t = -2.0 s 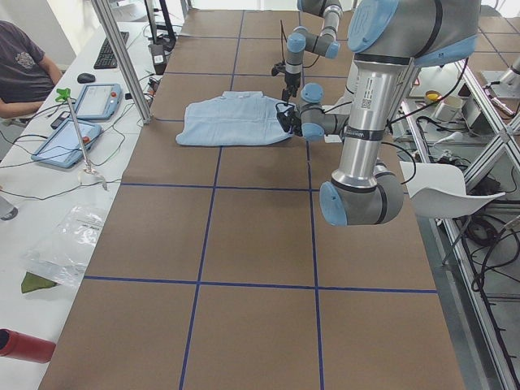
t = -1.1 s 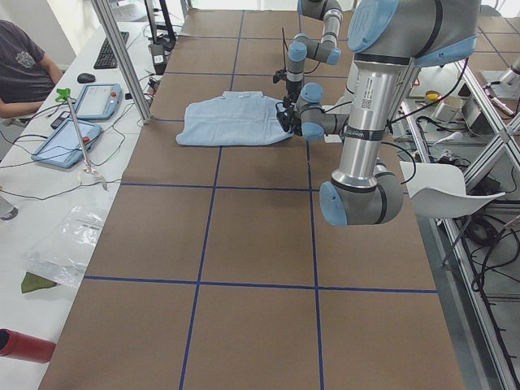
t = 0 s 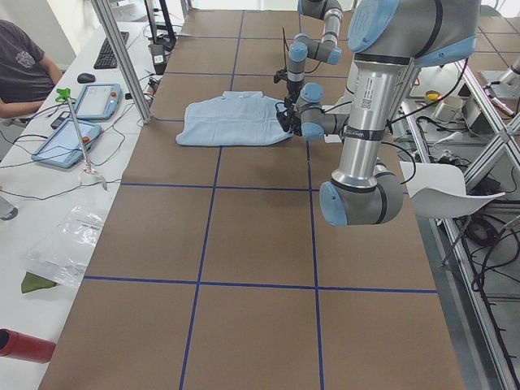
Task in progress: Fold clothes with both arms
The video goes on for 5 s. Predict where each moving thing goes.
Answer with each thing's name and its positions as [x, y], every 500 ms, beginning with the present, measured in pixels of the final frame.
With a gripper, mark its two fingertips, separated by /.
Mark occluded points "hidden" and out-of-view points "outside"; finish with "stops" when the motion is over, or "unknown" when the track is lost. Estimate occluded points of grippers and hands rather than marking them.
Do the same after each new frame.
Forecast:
light blue shirt: [234, 120] [234, 120] [234, 120] [236, 120] [243, 118] [250, 117] [253, 117] [254, 118] [255, 119] [252, 119] [248, 119]
robot's left gripper: [291, 132]/[291, 132] [290, 132]/[290, 132] [290, 132]/[290, 132] [290, 132]/[290, 132] [291, 129]/[291, 128] [301, 116]/[301, 116] [310, 101]/[310, 101] [310, 99]/[310, 99] [283, 100]/[283, 100] [257, 107]/[257, 107] [235, 116]/[235, 116]
robot's right gripper: [288, 112]/[295, 103] [289, 111]/[294, 106] [290, 109]/[293, 106] [291, 106]/[291, 106] [291, 101]/[291, 101] [297, 91]/[297, 91] [305, 75]/[305, 75] [297, 69]/[297, 69] [276, 71]/[276, 71] [254, 76]/[254, 76] [233, 87]/[233, 87]

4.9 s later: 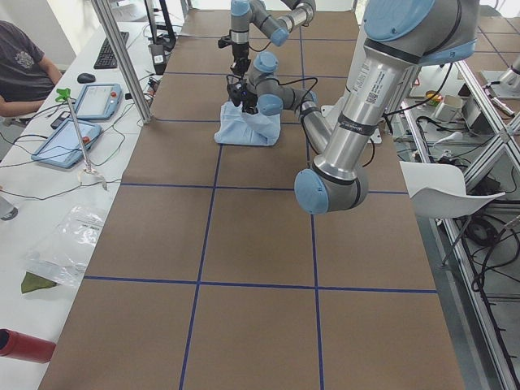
robot's left gripper: [238, 114]/[238, 114] [222, 122]/[222, 122] [219, 124]/[219, 123] [219, 130]/[213, 116] [221, 138]/[214, 119] [222, 160]/[220, 139] [213, 210]/[218, 187] [221, 264]/[233, 240] [226, 296]/[236, 268] [218, 303]/[228, 273] [211, 295]/[219, 266]
robot's right gripper: [236, 86]/[236, 86] [224, 91]/[224, 91] [220, 95]/[221, 95] [209, 90]/[219, 86] [210, 82]/[219, 77] [218, 48]/[222, 41] [234, 25]/[233, 17] [250, 13]/[248, 6] [257, 11]/[256, 4] stops

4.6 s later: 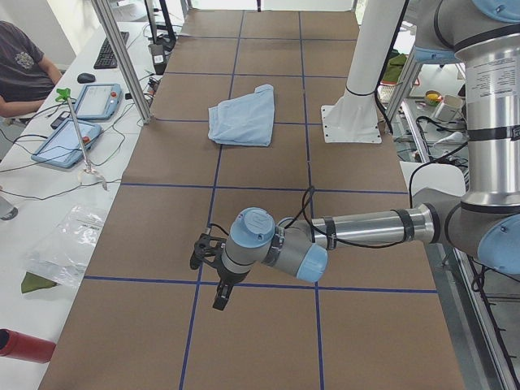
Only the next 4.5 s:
robot's left gripper: [215, 301]/[225, 272] [214, 293]/[220, 263] [224, 283]/[228, 255] [226, 273]/[230, 245] [231, 277]/[237, 249] stops

